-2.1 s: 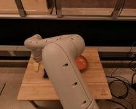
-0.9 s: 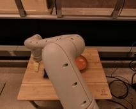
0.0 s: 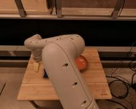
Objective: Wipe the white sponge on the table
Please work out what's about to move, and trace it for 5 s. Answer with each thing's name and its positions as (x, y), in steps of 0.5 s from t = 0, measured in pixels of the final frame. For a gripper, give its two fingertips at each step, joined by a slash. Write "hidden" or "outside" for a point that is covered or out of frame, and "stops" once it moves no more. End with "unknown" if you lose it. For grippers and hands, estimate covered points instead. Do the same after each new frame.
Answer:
blue sponge: (48, 73) (48, 73) (48, 73) (48, 73) (48, 73) (48, 73) (48, 73) (52, 73) (49, 71) (45, 73) (48, 78)
robot's right gripper: (38, 73)/(43, 62) (36, 69)/(44, 60) (39, 72)/(51, 65) (39, 74)/(52, 68) (40, 75)/(52, 70) (41, 76)/(51, 72) (47, 75)/(50, 74) (54, 73)/(55, 73) (51, 71)/(51, 71) (44, 73)/(45, 73) (50, 78)/(51, 77)

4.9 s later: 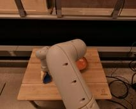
blue sponge: (47, 78) (52, 76) (50, 75) (49, 74) (50, 74) (55, 77) (54, 73) (49, 72) (47, 76) (51, 79) (54, 74)
robot's right gripper: (48, 77)/(49, 77) (55, 76)/(56, 75) (54, 69)/(54, 69) (49, 69)/(50, 68) (50, 76)/(51, 75) (57, 78)/(57, 78) (56, 71)/(56, 71) (50, 71)/(50, 71) (47, 77)/(48, 76) (55, 79)/(56, 78) (55, 74)/(58, 71)

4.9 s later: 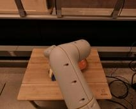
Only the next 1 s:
blue sponge: (54, 75) (52, 70) (53, 71)
robot's right gripper: (56, 75)/(58, 74) (49, 71)/(56, 66) (49, 74)/(59, 66)

